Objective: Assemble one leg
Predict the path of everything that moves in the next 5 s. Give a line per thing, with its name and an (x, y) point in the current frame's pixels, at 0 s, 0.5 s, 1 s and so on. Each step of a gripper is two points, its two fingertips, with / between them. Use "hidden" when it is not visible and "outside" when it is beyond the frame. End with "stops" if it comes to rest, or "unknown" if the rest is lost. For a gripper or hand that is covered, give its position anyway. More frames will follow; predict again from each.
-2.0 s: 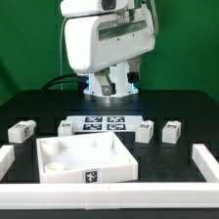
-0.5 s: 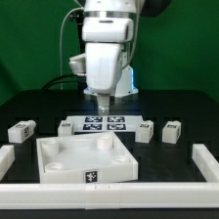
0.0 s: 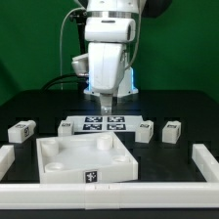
white square tabletop: (85, 158) (85, 158) (85, 158) (85, 158) (85, 158) (85, 159) (85, 160) (84, 159) (99, 161) (125, 165) (147, 168)
gripper: (106, 113)/(110, 106) (101, 129)/(93, 119) (99, 131)/(92, 121) (83, 148)/(78, 135) (85, 150)/(80, 137) (82, 144)/(82, 142) (82, 144)/(82, 143) (96, 145)/(97, 144) (98, 145)/(99, 144) (126, 149)/(125, 148) (149, 150)/(149, 148)

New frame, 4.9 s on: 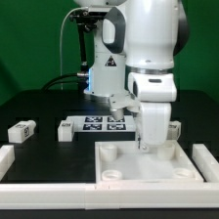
white square tabletop: (145, 168) (154, 168) (161, 168) stops
gripper: (145, 150)/(144, 148) (158, 150)/(157, 149) (159, 156)/(155, 144) (160, 157)/(154, 143) (155, 130)/(155, 120) (154, 127)/(160, 119) (144, 126)/(169, 121) (154, 122)/(185, 122) (158, 121)/(187, 123) (152, 120)/(182, 122) (151, 116)/(180, 119)

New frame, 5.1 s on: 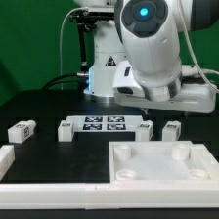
white tagged table leg: (172, 132) (172, 132) (172, 132) (172, 132) (171, 132) (169, 132) (169, 132) (173, 114) (172, 119) (178, 111) (187, 106)
gripper: (153, 114)/(182, 116) (159, 119)/(188, 121) (162, 123)/(191, 125) (158, 126)/(186, 128) (157, 126)/(185, 129) (165, 127)/(178, 128) (165, 126)/(177, 128) (168, 108)/(181, 108) (164, 119)/(177, 119) (170, 106)/(184, 105) (178, 103)/(193, 101)

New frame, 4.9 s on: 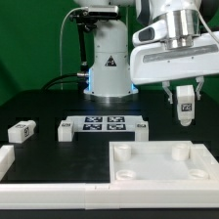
white tagged table leg: (185, 105) (193, 112) (195, 119) (197, 126) (199, 132) (199, 137) (198, 142) (200, 144) (202, 146) (198, 152) (198, 153)
gripper: (178, 102)/(193, 100) (184, 108)/(200, 106) (178, 112)/(194, 110) (187, 125)/(204, 123) (186, 130)/(203, 129) (189, 134)/(206, 133) (183, 140)/(201, 139) (185, 142)/(203, 140) (189, 144)/(206, 142) (184, 149)/(201, 148) (178, 150)/(208, 148)

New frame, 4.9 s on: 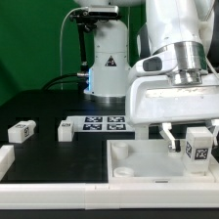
gripper: (184, 150)/(202, 148) (174, 151)/(211, 148) (177, 141)/(215, 137) (179, 139)/(217, 133) (173, 140)/(212, 132) (177, 143)/(217, 135) (182, 143)/(207, 138) (186, 142)/(204, 139) (192, 137)/(209, 143) (198, 137)/(210, 145) (185, 136)/outside

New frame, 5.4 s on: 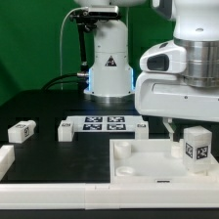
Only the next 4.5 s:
gripper: (180, 141)/outside (177, 146)/(217, 140) (188, 144)/(207, 142) (190, 142)/(209, 145) (196, 140)/(207, 148) (190, 138)/(214, 153) (183, 142)/outside (178, 148)/outside (186, 149)/(209, 146) (189, 148)/(208, 148)

